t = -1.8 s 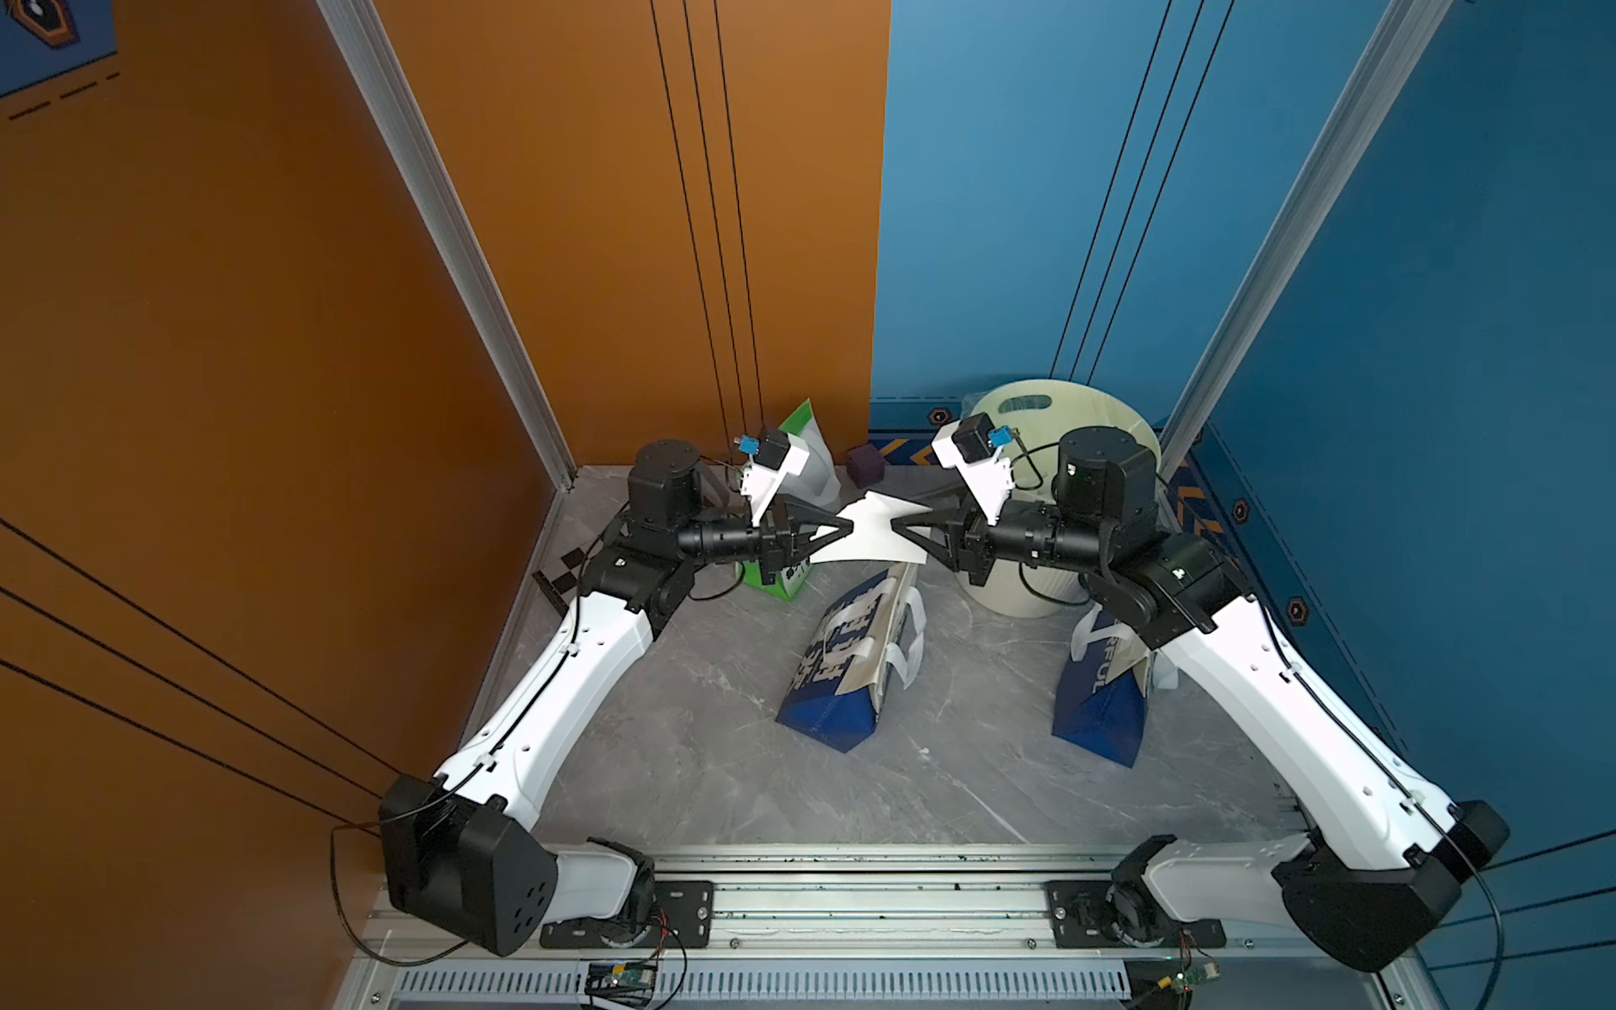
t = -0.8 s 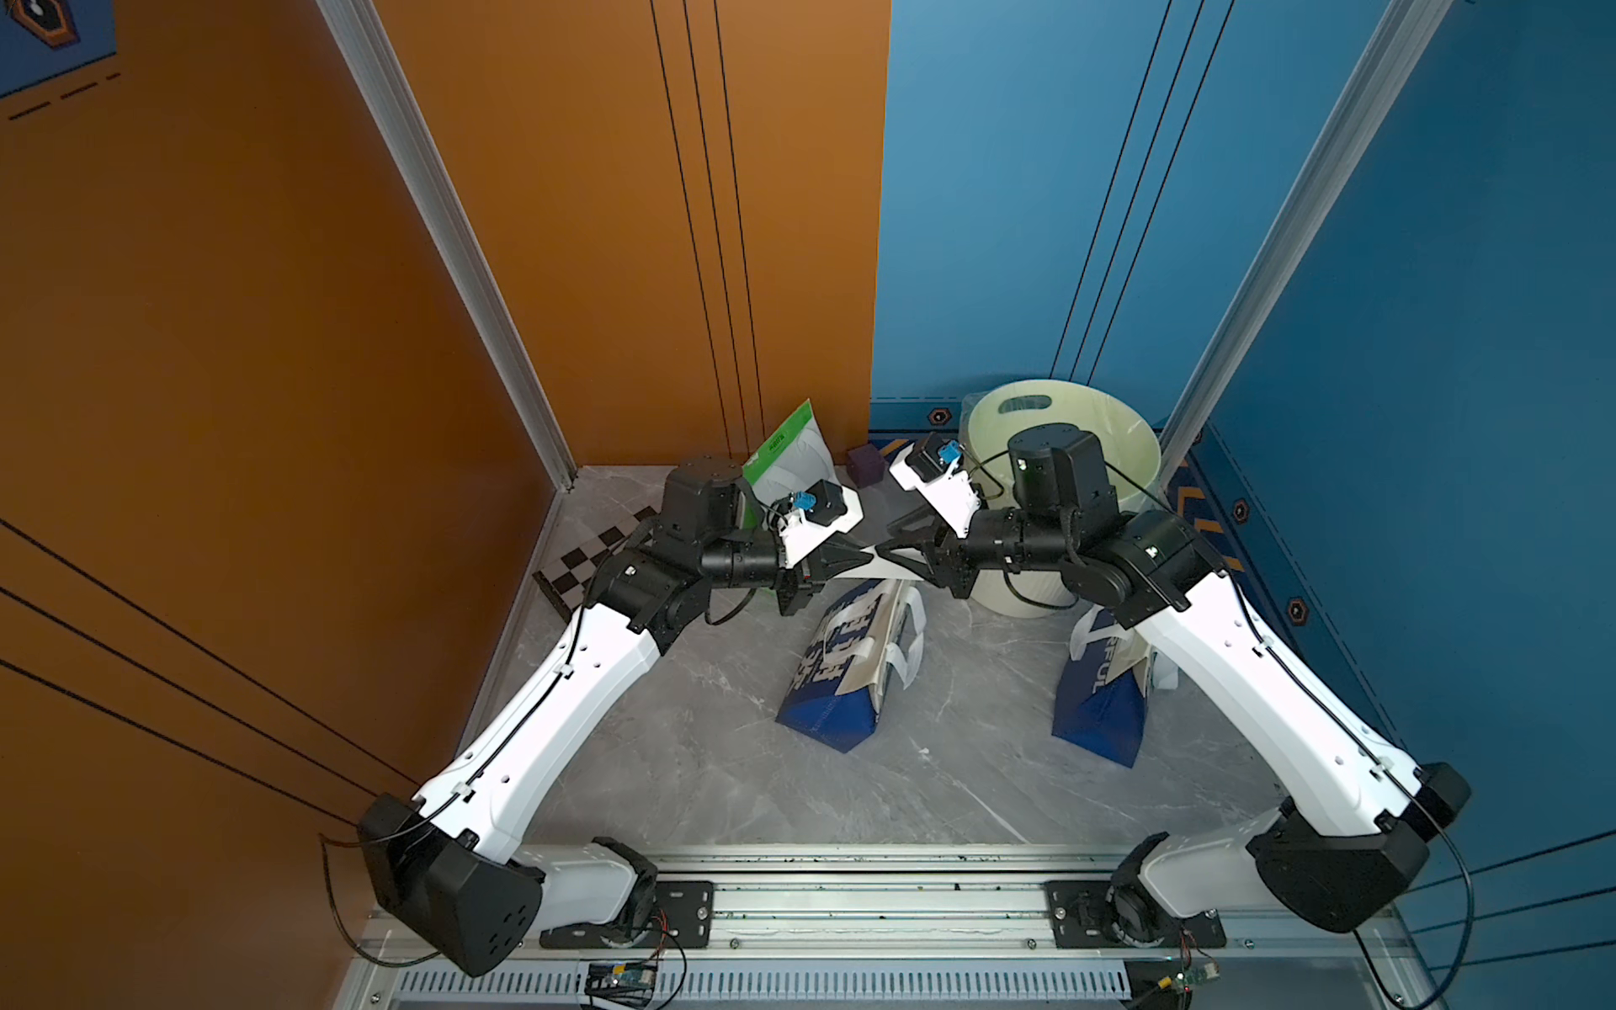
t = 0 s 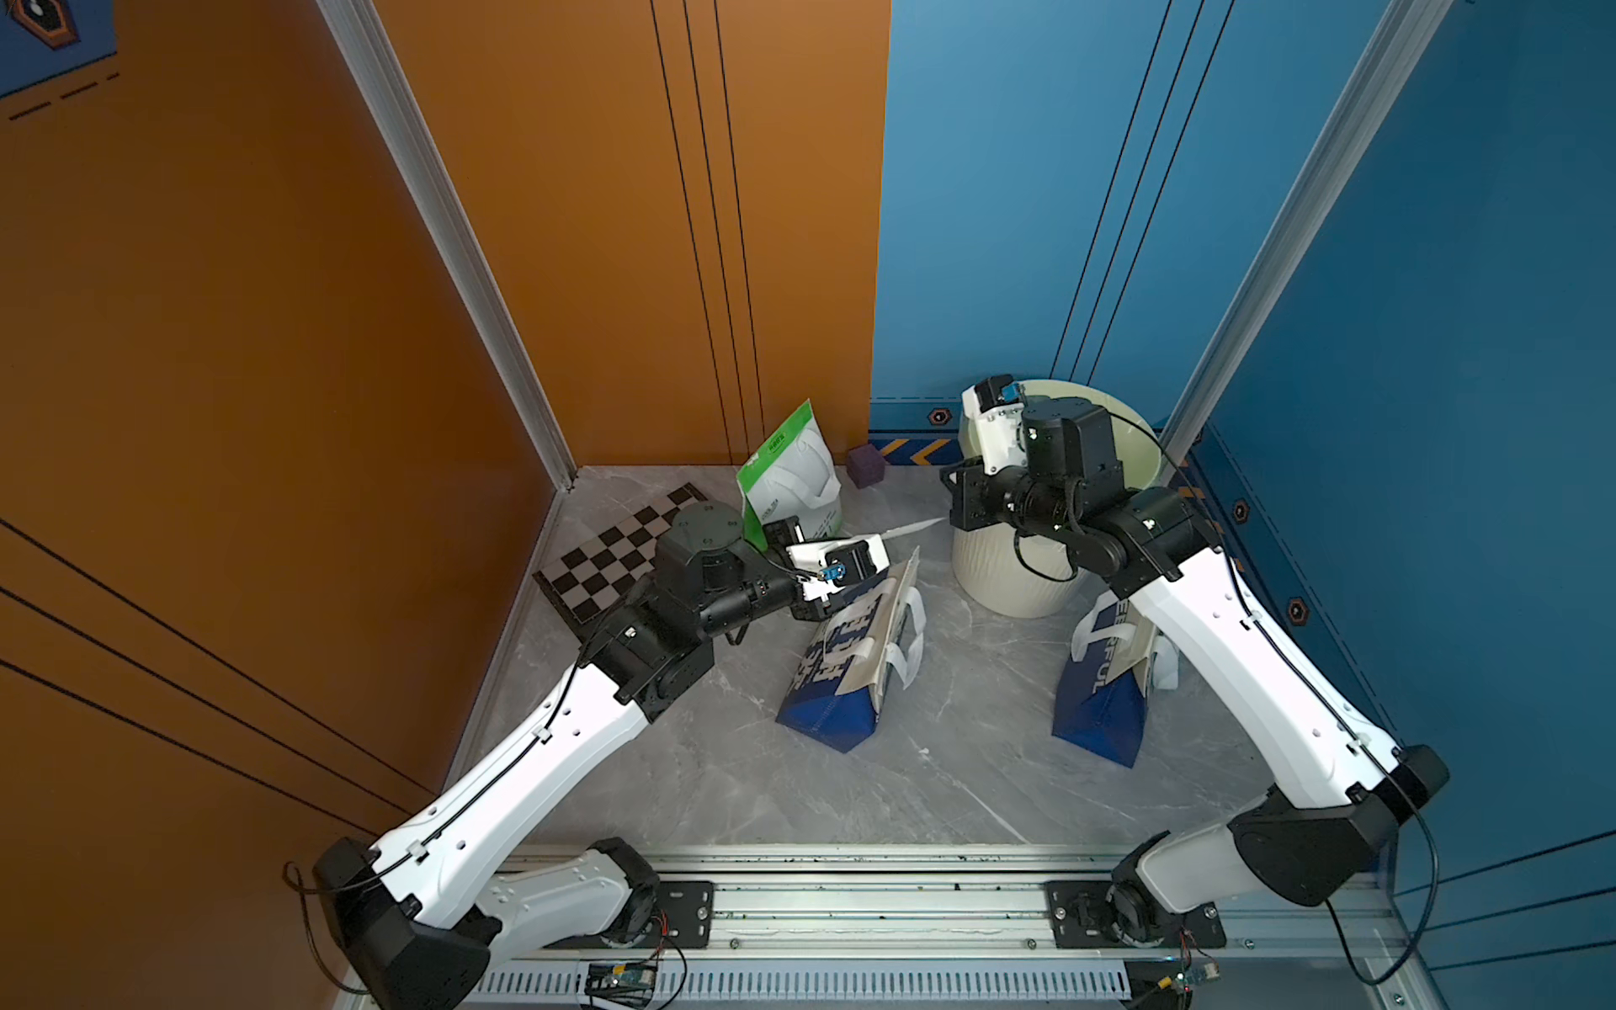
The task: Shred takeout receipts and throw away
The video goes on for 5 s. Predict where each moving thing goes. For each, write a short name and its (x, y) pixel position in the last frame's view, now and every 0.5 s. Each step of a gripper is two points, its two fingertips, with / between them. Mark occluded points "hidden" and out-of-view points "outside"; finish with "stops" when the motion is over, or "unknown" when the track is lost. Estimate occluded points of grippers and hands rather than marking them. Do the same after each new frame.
white paper receipt: (899, 530) (894, 514) (890, 498) (890, 488) (899, 504) (906, 515) (907, 524) (904, 533) stops
robot's left gripper: (873, 538)/(873, 539) (830, 474)/(830, 475) (846, 479)/(846, 479) (870, 486)/(870, 487) (886, 502)/(886, 502) (888, 507)/(888, 507) (883, 501)/(889, 516) (867, 491)/(879, 521) (874, 507)/(879, 523) (879, 520)/(879, 521) (881, 525)/(882, 526)
robot's right gripper: (943, 474)/(944, 474) (1047, 406)/(1048, 406) (1028, 425)/(1054, 430) (940, 459)/(973, 444) (908, 503)/(925, 487) (911, 497)/(919, 490) (916, 489)/(917, 489) (902, 514)/(902, 513) (894, 515)/(894, 514) (889, 508)/(889, 507) (929, 478)/(930, 478)

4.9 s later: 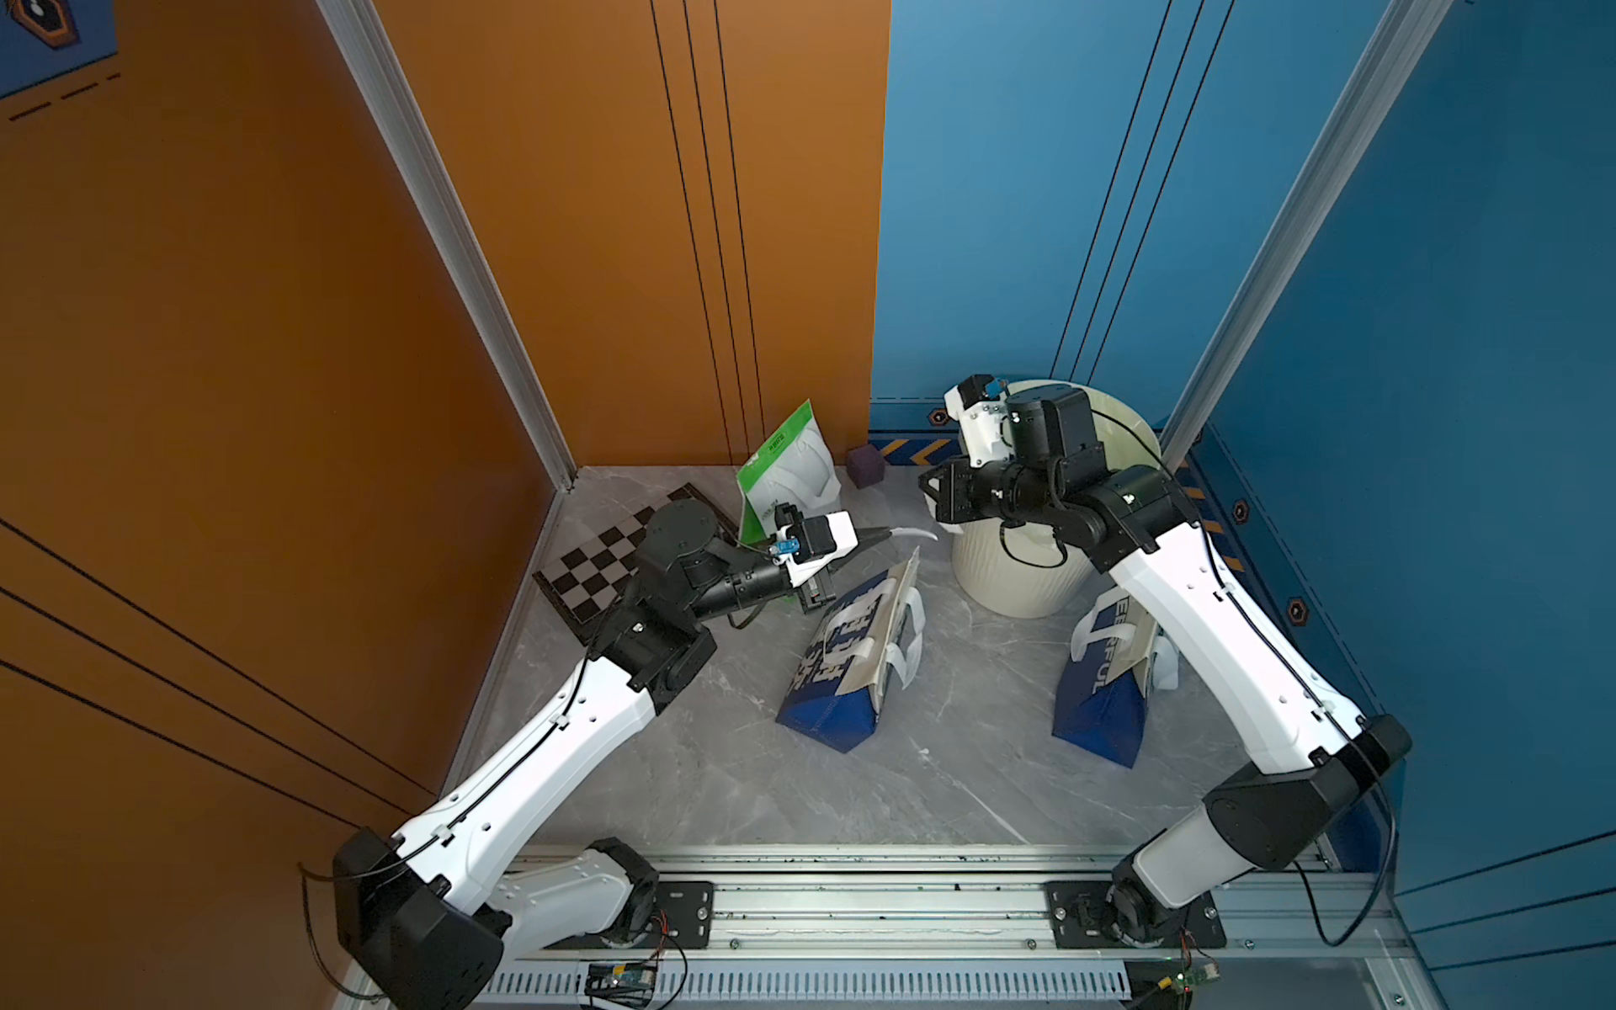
white paper receipt: (899, 535) (883, 520) (868, 504) (867, 496) (889, 500) (935, 472) (972, 449) hidden hidden hidden hidden
robot's left gripper: (889, 532)/(889, 533) (853, 476)/(854, 477) (838, 466)/(839, 467) (850, 468)/(850, 468) (876, 473)/(877, 473) (886, 483)/(886, 484) (784, 443)/(811, 454) (705, 470)/(743, 474) (642, 516)/(682, 508) (618, 559)/(658, 546) (621, 589)/(660, 577)
robot's right gripper: (922, 481)/(923, 481) (1001, 419)/(1002, 419) (1059, 419)/(1065, 420) (1028, 427)/(1061, 430) (927, 510)/(954, 486) (910, 515)/(910, 515) (1023, 450)/(1024, 450) (1077, 451)/(1078, 451) (1065, 441)/(1109, 445) (1021, 492)/(1074, 485) (986, 610)/(1029, 598)

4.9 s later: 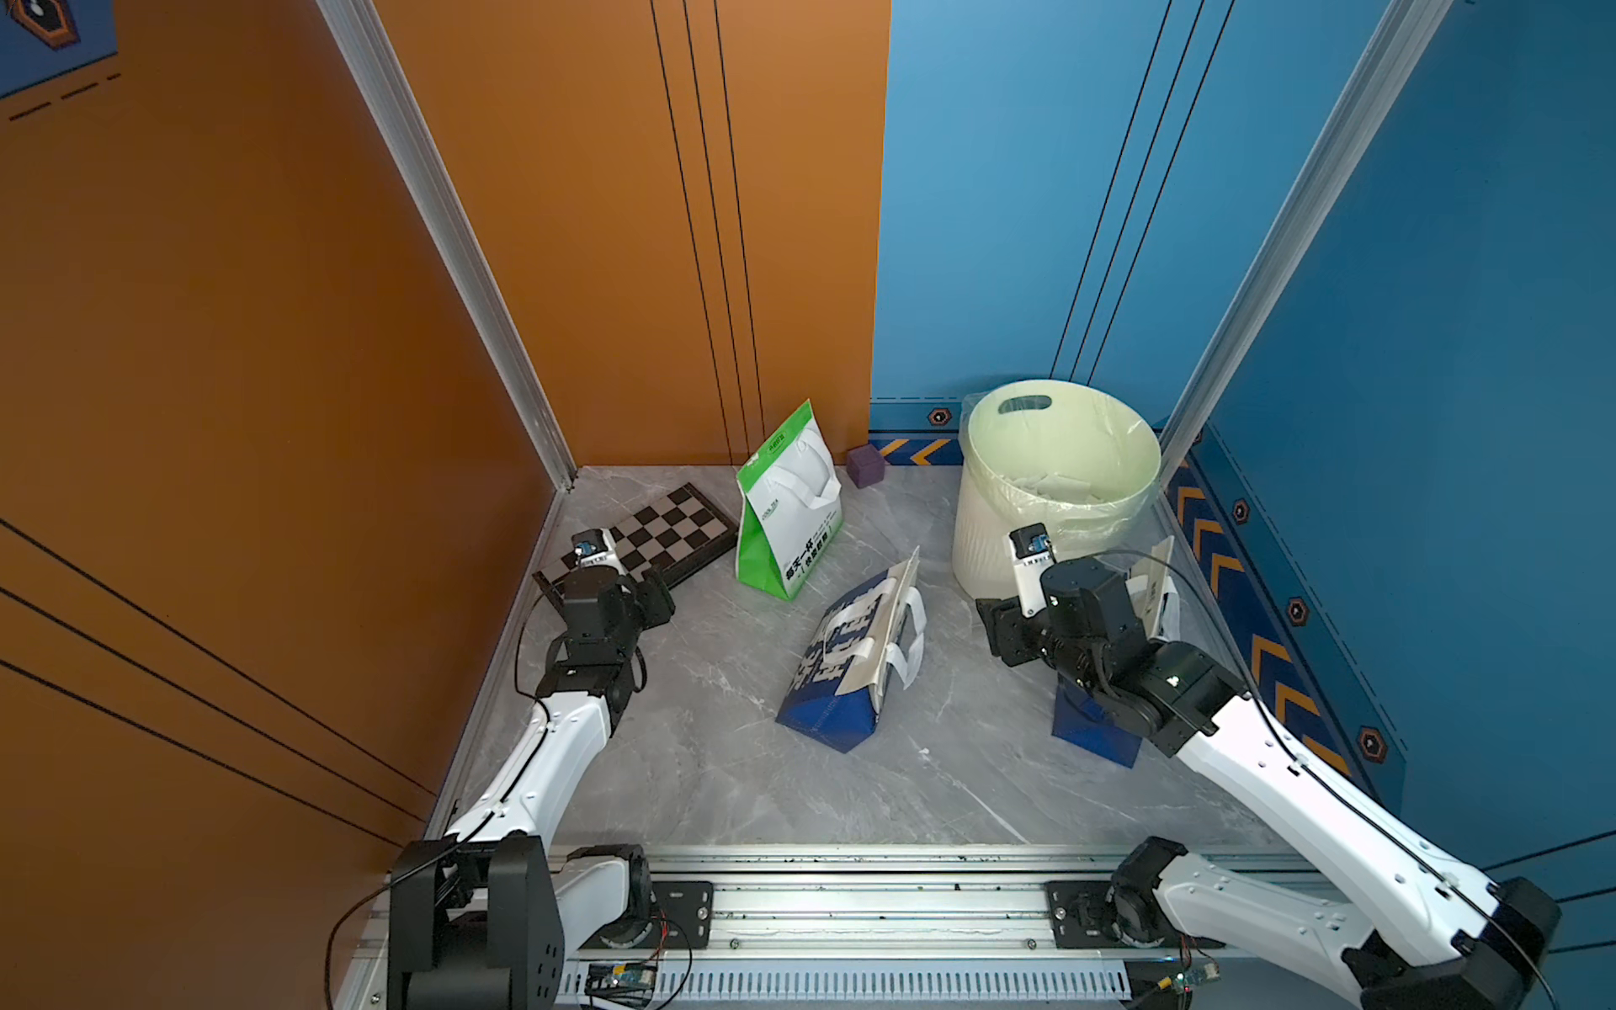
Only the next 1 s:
robot's left gripper: (619, 583)/(658, 570) (626, 608)/(667, 599) (639, 617)/(680, 613)
robot's right gripper: (980, 603)/(1023, 590) (1017, 603)/(1061, 596) (1031, 607)/(1074, 602)

